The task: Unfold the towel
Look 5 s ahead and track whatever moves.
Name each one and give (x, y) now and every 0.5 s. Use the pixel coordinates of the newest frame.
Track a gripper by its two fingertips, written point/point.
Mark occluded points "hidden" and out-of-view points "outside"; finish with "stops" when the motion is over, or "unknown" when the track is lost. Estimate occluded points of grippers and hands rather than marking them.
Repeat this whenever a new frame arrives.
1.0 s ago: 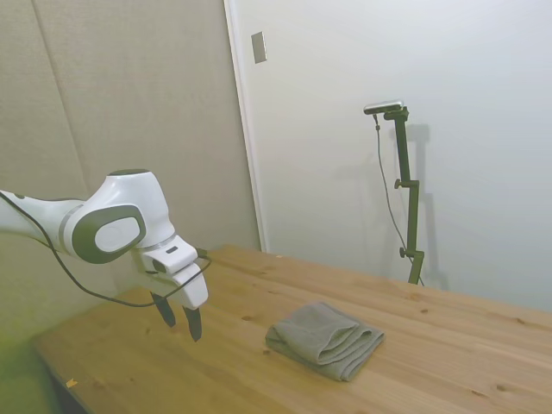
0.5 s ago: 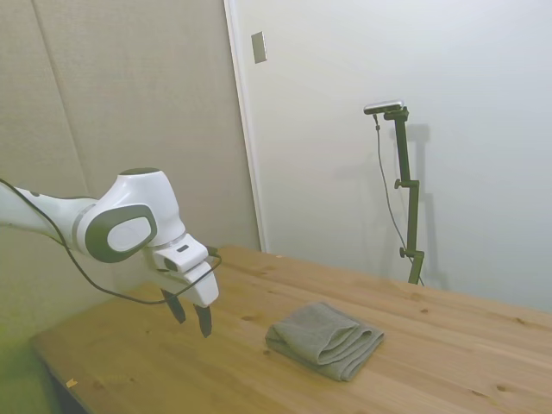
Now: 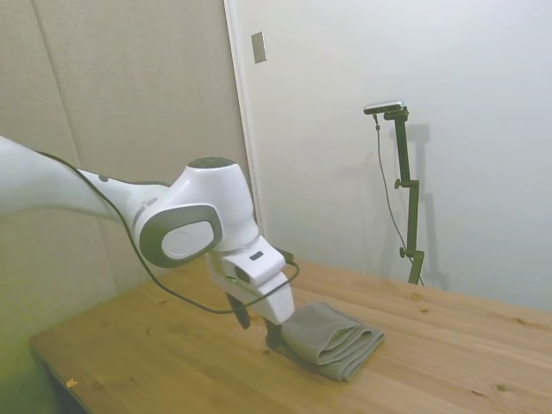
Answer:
gray towel: (324, 340) (324, 340) (324, 340) (324, 340) (324, 340) (324, 340) (324, 340) (322, 337) (316, 331) (302, 327) (293, 328)
gripper: (283, 348)/(256, 327) (338, 375)/(308, 343) (335, 369)/(306, 336) (330, 370)/(302, 338) (328, 369)/(300, 338) (326, 368)/(302, 342) (321, 364)/(307, 348) (312, 352)/(311, 351) (287, 299)/(287, 299) (245, 282)/(245, 282) (219, 300)/(219, 300)

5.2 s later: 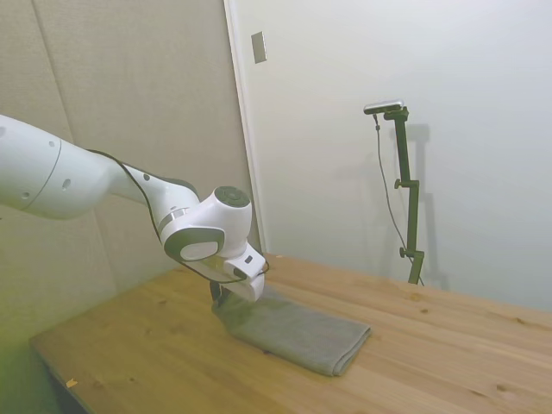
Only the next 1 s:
gripper: (220, 302)/(220, 302) (231, 298)/(223, 294) (248, 305)/(231, 297)

